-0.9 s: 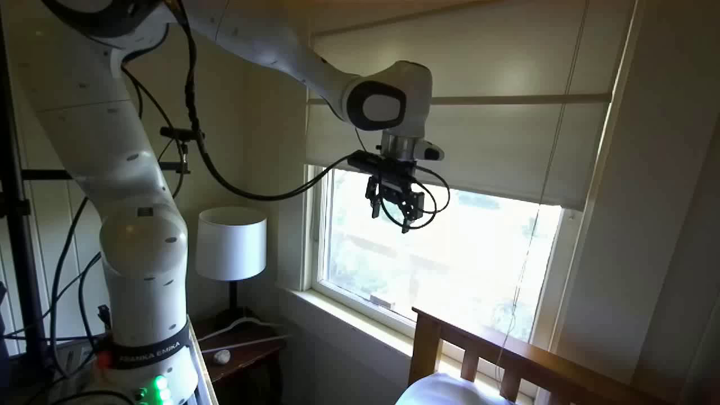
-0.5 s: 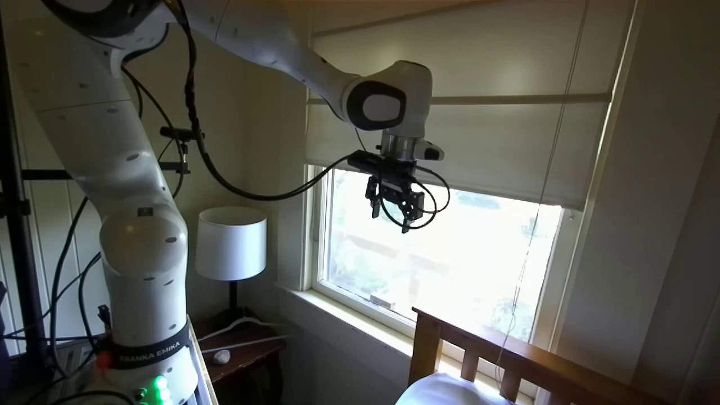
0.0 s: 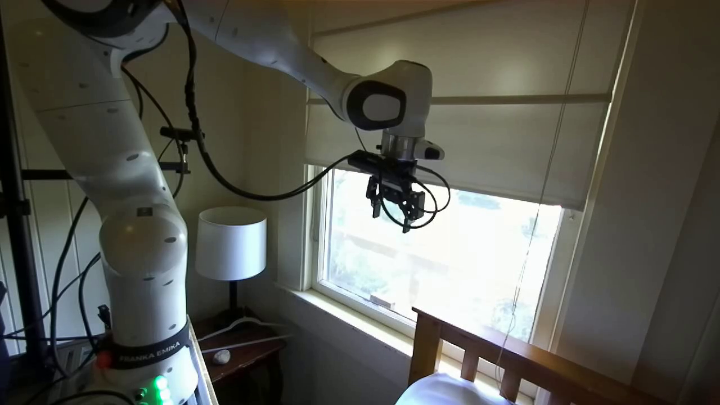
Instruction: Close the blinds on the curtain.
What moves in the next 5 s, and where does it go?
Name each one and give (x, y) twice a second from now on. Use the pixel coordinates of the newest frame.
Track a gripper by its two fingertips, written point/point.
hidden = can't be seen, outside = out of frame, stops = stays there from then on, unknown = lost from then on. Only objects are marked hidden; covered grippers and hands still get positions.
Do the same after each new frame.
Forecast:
thin blind pull cord: (543, 189) (543, 189) (543, 189) (543, 189) (543, 189) (543, 189) (543, 189) (543, 189) (543, 189) (532, 185) (520, 181)
gripper: (406, 232)/(378, 218) (442, 210)/(412, 201) (501, 163)/(466, 161) (521, 156)/(483, 156) (558, 142)/(511, 147) (581, 142)/(533, 147) (573, 129)/(528, 132) (583, 132)/(539, 131) (576, 139)/(549, 138) (564, 141)/(561, 140) (556, 139)/(555, 139)

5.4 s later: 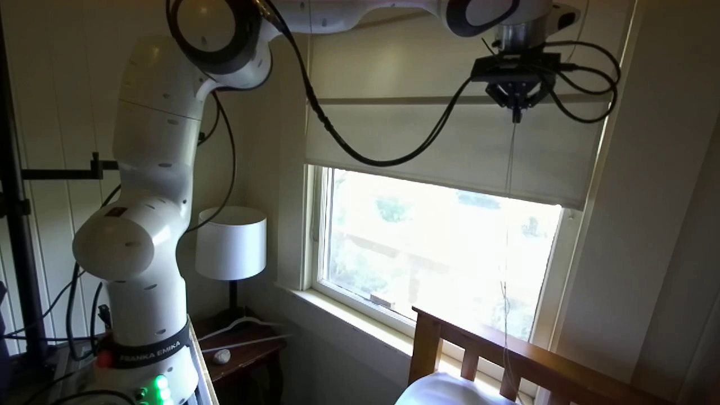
beige fabric window blind: (459, 94) (459, 94) (459, 94) (459, 94) (459, 94) (460, 92) (460, 94) (459, 104) (457, 113) (454, 129) (454, 129)
thin blind pull cord: (510, 178) (474, 172) (441, 167) (424, 163) (402, 156) (401, 158) (412, 152) (436, 148) (472, 137) (615, 34) (615, 30)
gripper: (519, 122)/(518, 122) (458, 109)/(457, 109) (447, 112)/(447, 111) (437, 113)/(436, 113) (410, 114)/(410, 114) (409, 118)/(408, 118) (423, 100)/(422, 100) (461, 36)/(460, 36) (486, 5)/(485, 5) (497, 2)/(482, 11) (473, 54)/(443, 64)

